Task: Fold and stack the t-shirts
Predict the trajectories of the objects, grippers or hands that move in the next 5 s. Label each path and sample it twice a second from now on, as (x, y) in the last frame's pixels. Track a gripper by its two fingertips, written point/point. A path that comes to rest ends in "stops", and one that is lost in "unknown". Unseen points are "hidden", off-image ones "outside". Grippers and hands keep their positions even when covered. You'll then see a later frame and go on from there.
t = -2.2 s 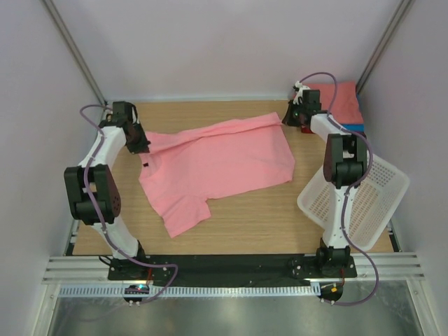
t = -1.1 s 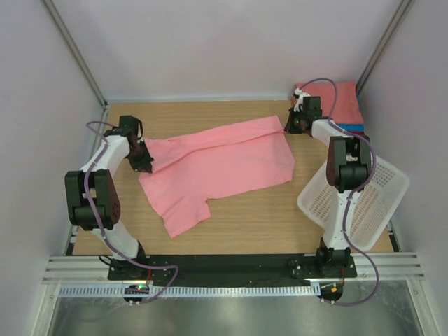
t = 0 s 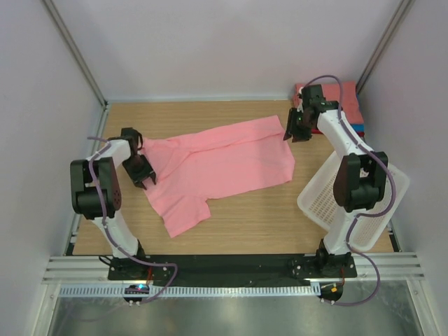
pink t-shirt: (212, 169) (198, 170) (186, 170) (185, 170) (184, 170) (184, 170) (183, 170) (183, 170) (184, 170) (188, 172) (188, 173)
robot's left gripper: (147, 188)/(154, 183) (129, 177)/(129, 177) (126, 154)/(132, 149) (147, 167)/(154, 162) (144, 176)/(152, 172) (144, 175)/(151, 171) (144, 175)/(152, 171) (144, 175)/(152, 171) (143, 176)/(150, 172) (141, 176)/(148, 172) (138, 167)/(146, 163)
robot's right gripper: (285, 139)/(293, 141) (283, 149)/(291, 151) (266, 170)/(273, 171) (259, 187)/(270, 192) (247, 152)/(257, 158) (255, 170)/(262, 174) (250, 178)/(256, 182) (251, 179)/(253, 181) (261, 179)/(261, 179) (276, 197)/(276, 197) (265, 185)/(268, 185)

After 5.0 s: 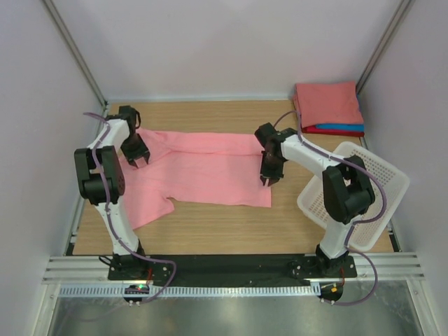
pink t-shirt: (188, 173) (193, 173) (193, 173) (193, 173) (194, 173) (195, 173) (195, 173) (195, 173) (195, 172) (195, 170) (196, 168)
robot's left gripper: (138, 167)/(146, 163) (138, 143)/(147, 138) (161, 143)/(169, 140) (168, 150)/(174, 149) (172, 167)/(181, 165) (151, 139)/(160, 136) (139, 134)/(148, 130) (148, 135)/(154, 132) (146, 135)/(146, 135) (139, 134)/(139, 134) (138, 133)/(138, 133)
robot's right gripper: (265, 185)/(268, 185) (276, 190)/(279, 190) (255, 155)/(260, 157) (255, 156)/(260, 158) (257, 157)/(262, 159) (256, 146)/(262, 148) (279, 132)/(287, 136) (269, 129)/(275, 133) (270, 129)/(270, 129) (276, 126)/(276, 126) (278, 125)/(278, 125)

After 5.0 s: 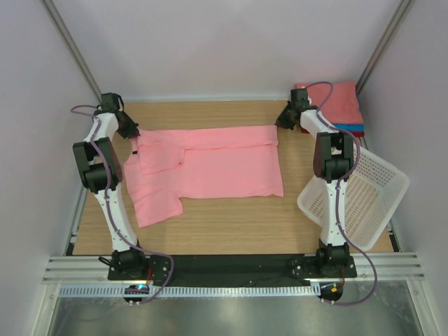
robot's left gripper: (138, 135)/(138, 135) (136, 145)/(137, 144) (124, 150)/(132, 143) (141, 170)/(147, 163) (142, 172)/(148, 166) (146, 170)/(147, 170) (144, 174)/(149, 169) (145, 170)/(146, 169) (143, 166)/(143, 166) (146, 173)/(146, 173) (149, 180)/(149, 180)
robot's right gripper: (278, 125)/(278, 125) (278, 125)/(278, 125) (280, 127)/(286, 130) (216, 137)/(222, 140) (193, 155)/(198, 157) (181, 161)/(186, 163) (179, 160)/(184, 162) (179, 160)/(181, 162) (180, 161)/(180, 161) (184, 161)/(184, 161) (187, 165)/(187, 165)

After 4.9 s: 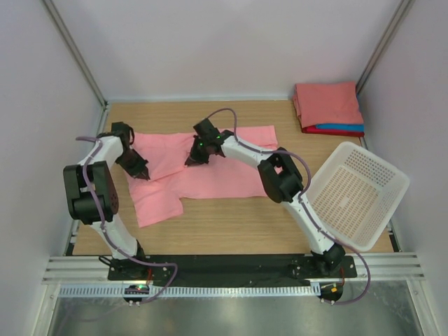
robot's left gripper: (148, 179)/(148, 179) (142, 165)/(148, 159) (150, 136)/(154, 132) (144, 133)/(148, 129) (142, 127)/(147, 123) (127, 125)/(137, 120) (136, 139)/(143, 136) (136, 135)/(136, 135) (132, 132)/(138, 128) (137, 131)/(144, 126) (148, 165)/(154, 161)
robot's right gripper: (187, 164)/(187, 164) (197, 156)/(202, 157) (258, 124)/(258, 125) (268, 127)/(268, 128) (272, 125)/(273, 125) (272, 124)/(273, 125) (271, 124)/(272, 125) (273, 125)/(273, 125) (271, 123)/(272, 124) (270, 124)/(272, 125) (273, 141)/(275, 142)

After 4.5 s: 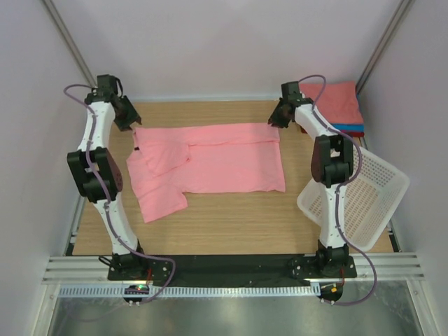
robot's left gripper: (134, 129)/(141, 124) (149, 164)/(155, 160) (139, 170)/(145, 166) (128, 185)/(137, 178) (140, 213)/(147, 206) (146, 221)/(151, 214) (145, 207)/(145, 207) (142, 199)/(142, 199) (138, 191)/(138, 191) (139, 190)/(139, 190) (134, 180)/(134, 180)
robot's right gripper: (269, 124)/(272, 125) (273, 141)/(274, 142) (274, 142)/(276, 143) (269, 130)/(274, 132) (273, 137)/(277, 140) (274, 143)/(278, 146) (272, 173)/(281, 175) (280, 185)/(288, 184) (279, 193)/(286, 187) (280, 193)/(284, 189) (287, 189)/(287, 189)

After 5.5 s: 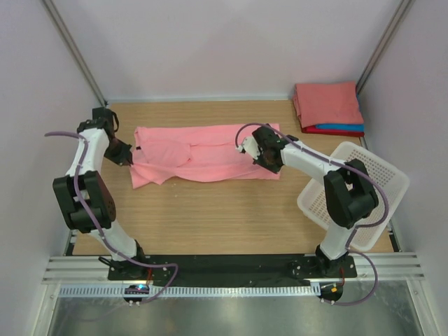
pink t-shirt: (204, 154) (204, 150) (204, 148) (204, 148) (204, 148) (204, 148) (204, 148) (205, 148) (209, 148) stops
robot's left gripper: (130, 164)/(130, 164) (131, 154)/(131, 154) (136, 148)/(136, 148) (137, 143)/(137, 143) (132, 141)/(138, 133) (136, 169)/(145, 160) (139, 178)/(150, 167) (136, 178)/(145, 169) (135, 170)/(135, 170) (133, 172)/(137, 168) (158, 160)/(165, 152)
robot's right gripper: (276, 167)/(276, 167) (280, 153)/(280, 153) (280, 150)/(280, 150) (281, 146)/(281, 146) (275, 141)/(280, 136) (271, 136)/(282, 136) (277, 161)/(289, 162) (276, 165)/(284, 166) (285, 166)/(285, 166) (285, 167)/(292, 168) (286, 154)/(296, 156)

